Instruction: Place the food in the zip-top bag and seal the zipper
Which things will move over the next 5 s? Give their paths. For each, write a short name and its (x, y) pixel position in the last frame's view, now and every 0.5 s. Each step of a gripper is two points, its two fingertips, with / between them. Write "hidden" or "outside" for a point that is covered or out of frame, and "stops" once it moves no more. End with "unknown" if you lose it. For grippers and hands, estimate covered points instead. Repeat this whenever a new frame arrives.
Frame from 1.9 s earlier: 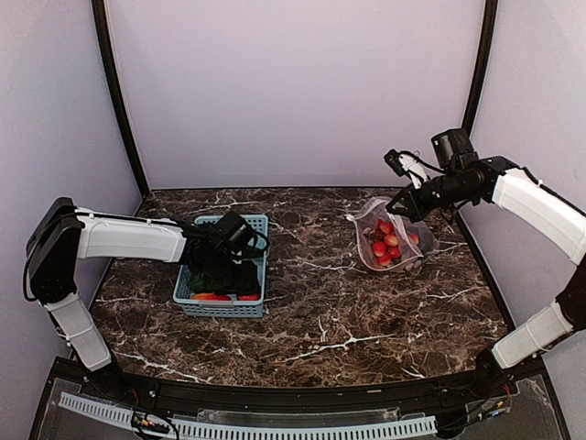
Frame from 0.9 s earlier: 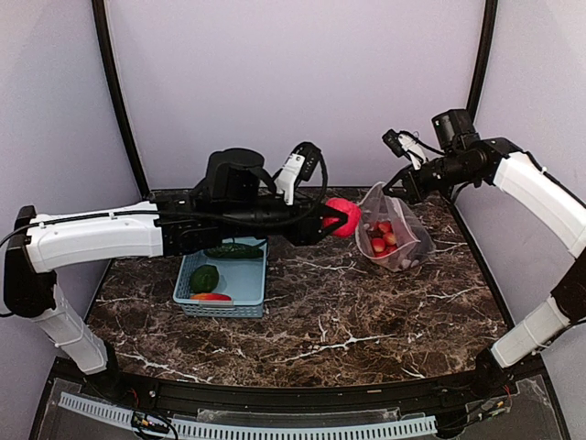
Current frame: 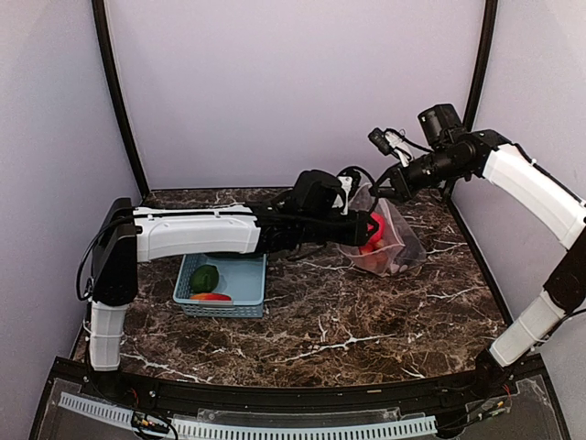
round red fruit: (370, 227) (373, 260) (372, 264) (372, 264) (373, 266) (373, 266) (374, 267) (373, 266) (371, 263) (366, 264) (365, 265)
green avocado: (204, 279) (204, 279) (204, 279) (204, 279) (204, 278) (204, 277) (203, 277) (236, 218) (335, 226) (361, 222) (363, 230)
robot's left gripper: (359, 224)/(376, 227) (361, 222)/(386, 225) (253, 203)/(279, 214) (185, 255)/(212, 269) (193, 271)/(213, 285) (193, 268)/(213, 283) (197, 270)/(213, 281) (229, 214)/(247, 222) (330, 224)/(346, 234) (353, 221)/(371, 227) (350, 232)/(371, 235)
robot's right gripper: (371, 192)/(371, 192) (373, 191)/(373, 191) (377, 200)/(377, 200) (377, 199)/(377, 199) (378, 204)/(379, 204) (378, 206)/(379, 205) (379, 206)/(379, 206) (378, 203)/(378, 203) (368, 196)/(368, 195) (363, 196)/(363, 196) (363, 196)/(363, 196)

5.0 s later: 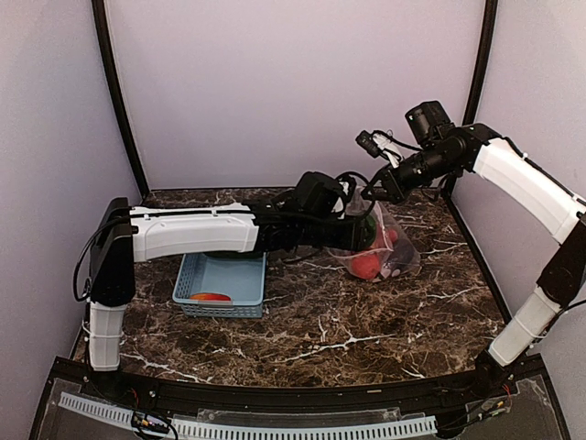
clear zip-top bag: (375, 239) (375, 239) (375, 240) (376, 242) (376, 243) (376, 243) (377, 239) (379, 221) (380, 220) (391, 218) (387, 228)
round red fruit: (365, 265) (368, 266) (368, 267) (369, 269) (369, 269) (369, 269) (371, 267) (381, 254) (387, 253) (396, 242) (392, 249)
green avocado: (363, 231) (360, 256) (362, 251) (362, 256) (363, 258) (363, 258) (366, 253) (382, 228) (383, 233) (394, 219) (391, 225)
bunch of small red fruits: (374, 244) (373, 244) (372, 241) (370, 243) (370, 244) (370, 244) (368, 244) (358, 248) (358, 249) (373, 224) (375, 227)
robot's left gripper: (350, 231)/(372, 234) (354, 228)/(387, 234) (318, 224)/(342, 233) (244, 265)/(271, 281) (203, 255)/(230, 263) (319, 258)/(338, 261) (345, 265)/(350, 263) (369, 212)/(370, 212) (361, 218)/(381, 215) (253, 231)/(279, 234) (206, 254)/(229, 245)
robot's right gripper: (363, 196)/(363, 196) (366, 194)/(366, 194) (371, 196)/(371, 196) (375, 204)/(375, 204) (375, 205)/(376, 205) (375, 205)/(376, 205) (375, 204)/(375, 204) (391, 169)/(392, 169) (402, 149)/(402, 149) (392, 197)/(393, 197) (391, 197)/(391, 197)

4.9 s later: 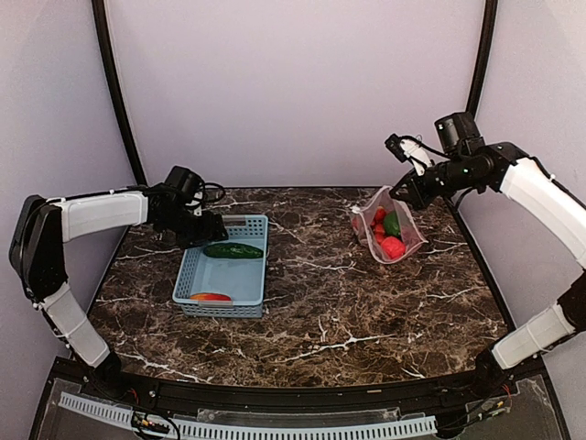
clear zip-top bag: (387, 226) (387, 231) (387, 231) (387, 231) (387, 232) (387, 233) (387, 231) (376, 230) (370, 231) (361, 238) (361, 237)
round red fruit: (392, 248) (391, 251) (391, 251) (391, 251) (391, 252) (391, 252) (391, 251) (380, 259) (372, 263) (368, 270) (363, 270)
green avocado: (391, 225) (390, 227) (390, 227) (390, 227) (390, 228) (389, 228) (389, 228) (381, 236) (375, 240) (366, 245) hidden
green cucumber: (233, 251) (234, 250) (240, 245) (242, 240) (237, 248) (233, 268) (245, 223) (275, 186) (315, 172) (353, 177) (360, 203)
bunch of small red fruits: (375, 226) (375, 228) (375, 228) (375, 228) (375, 229) (375, 229) (375, 228) (363, 237) (357, 242) (337, 260) (335, 261)
robot's left gripper: (204, 244)/(228, 238) (218, 253)/(236, 237) (234, 250)/(250, 238) (236, 244)/(250, 237) (231, 237)/(246, 237) (228, 260)/(242, 262) (234, 232)/(248, 233) (270, 183)/(282, 186) (314, 171)/(324, 176) (351, 176)/(364, 184) (360, 203)/(375, 213)
robot's right gripper: (391, 194)/(391, 194) (391, 201)/(391, 200) (390, 200)/(390, 200) (389, 201)/(390, 201) (389, 203)/(389, 203) (389, 203)/(389, 203) (389, 203)/(389, 203) (380, 188)/(380, 188) (369, 186)/(370, 186) (366, 178)/(366, 178) (363, 178)/(363, 178)

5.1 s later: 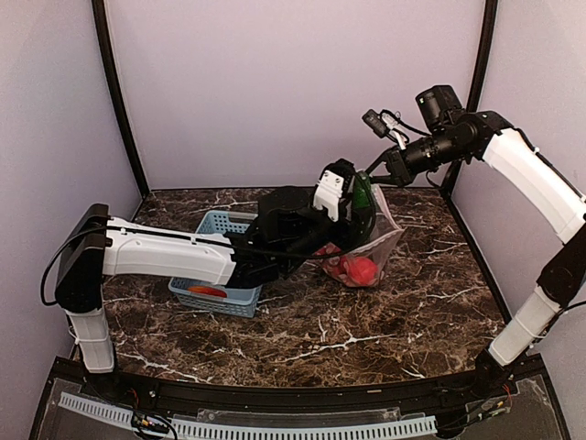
clear zip-top bag: (361, 236) (359, 235) (358, 233) (362, 214) (369, 207) (377, 222) (382, 232) (380, 233) (379, 235) stops
round red fruit: (362, 270) (357, 269) (355, 268) (354, 246) (358, 239) (372, 254) (380, 265) (379, 266) stops
green avocado: hidden hidden (359, 241) (364, 228) (371, 224) (380, 233) (385, 240) (384, 242) (382, 243) stops
green cucumber: (361, 211) hidden (348, 243) (355, 228) (362, 222) (367, 232) (369, 238) (368, 240) stops
bunch of small red fruits: (335, 260) (337, 256) (337, 251) (340, 237) (347, 231) (361, 239) (369, 245) stops
robot's left gripper: (352, 196)/(374, 208) (341, 187)/(371, 199) (314, 205)/(337, 201) (340, 219)/(340, 219) (345, 177)/(350, 176) (303, 209)/(332, 217) (209, 268)/(232, 275) (198, 269)/(218, 279) (207, 273)/(219, 288) (207, 281)/(215, 295) (209, 284)/(217, 299)
robot's right gripper: (363, 178)/(363, 178) (364, 178)/(364, 178) (364, 186)/(364, 185) (373, 178)/(373, 177) (396, 161)/(396, 161) (396, 161)/(397, 161) (389, 184)/(390, 184) (386, 188)/(386, 188) (387, 189)/(387, 188) (386, 193)/(386, 193) (386, 195)/(386, 195)

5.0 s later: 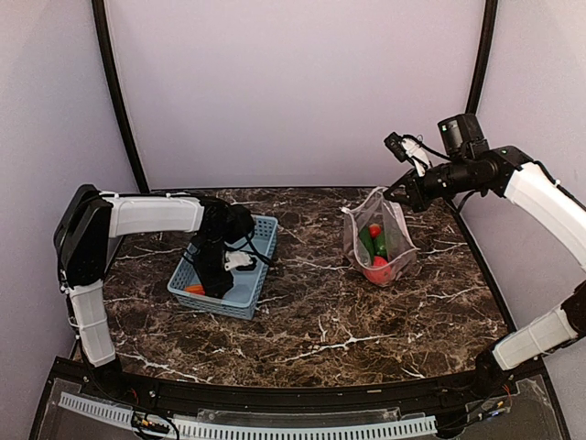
clear zip-top bag: (379, 238) (379, 239) (379, 239) (379, 239) (379, 240) (379, 241) (377, 243) (377, 243) (377, 244) (375, 243) (362, 243)
round red fruit: (377, 270) (377, 270) (377, 270) (377, 270) (377, 271) (376, 272) (375, 274) (375, 274) (375, 275) (373, 274) (358, 276)
green avocado: (381, 246) (381, 246) (381, 246) (381, 246) (381, 246) (380, 247) (379, 248) (379, 248) (379, 249) (377, 249) (362, 250)
green cucumber: (366, 244) (366, 244) (366, 244) (366, 244) (366, 245) (365, 247) (364, 248) (364, 248) (364, 250) (362, 249) (348, 250)
red-orange mango: (203, 292) (203, 292) (203, 291) (202, 291) (201, 291) (200, 291) (200, 291) (199, 291) (199, 290) (243, 228) (314, 210)
bunch of small red fruits: (369, 248) (369, 248) (369, 248) (369, 248) (369, 249) (368, 249) (367, 251) (367, 251) (367, 252) (365, 252) (350, 254)
robot's left gripper: (210, 284)/(218, 299) (217, 275)/(223, 285) (213, 270)/(224, 286) (204, 279)/(216, 294) (209, 281)/(219, 293) (215, 274)/(223, 282) (219, 256)/(230, 265) (200, 275)/(215, 288) (202, 279)/(213, 288) (256, 205)/(267, 215) (327, 183)/(338, 198)
robot's right gripper: (386, 195)/(386, 195) (385, 196)/(386, 196) (386, 196)/(386, 196) (386, 196)/(386, 196) (386, 197)/(386, 197) (384, 199)/(385, 198) (383, 201)/(384, 201) (383, 201)/(384, 201) (384, 203)/(384, 203) (381, 202)/(381, 202) (364, 180)/(364, 180)

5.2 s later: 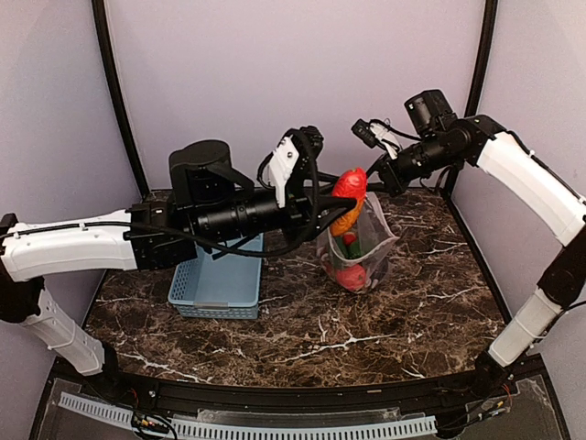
clear zip-top bag: (356, 243) (357, 242) (358, 237) (358, 239) (359, 251) (360, 262) (358, 265) (359, 263) (361, 259) (355, 258) (349, 257)
round red fruit: (351, 277) (350, 276) (349, 272) (350, 276) (354, 291) (357, 307) (355, 312) (360, 307) (363, 303) (360, 299) (358, 297)
green avocado: (355, 251) (356, 252) hidden hidden hidden (353, 283) (351, 281) (354, 276) (353, 273) (350, 273) (348, 272)
green cucumber: (341, 250) (342, 252) hidden hidden hidden (338, 296) (335, 294) (339, 291) (340, 286) (338, 281) (337, 278)
red-orange mango: (348, 202) (363, 210) (356, 211) (351, 236) (359, 256) (367, 276) (364, 285) (366, 283) (368, 278) (364, 274) (360, 272)
bunch of small red fruits: (342, 256) (344, 258) (344, 258) (343, 260) (334, 276) (325, 291) (323, 292) (328, 287) (326, 283) stops
robot's left gripper: (342, 183)/(354, 201) (355, 186)/(371, 203) (351, 199)/(368, 210) (339, 194)/(373, 212) (314, 157)/(348, 189) (303, 224)/(318, 260) (320, 237)/(334, 265) (328, 247)/(334, 259) (330, 248)/(331, 249) (325, 240)/(325, 240) (323, 237)/(323, 237)
robot's right gripper: (358, 186)/(359, 186) (355, 188)/(356, 188) (355, 181)/(355, 181) (355, 182)/(355, 182) (363, 188)/(363, 187) (371, 199)/(371, 199) (367, 205)/(367, 205) (364, 208)/(364, 208) (365, 207)/(366, 201) (383, 224)/(381, 212) (377, 273)/(375, 258)

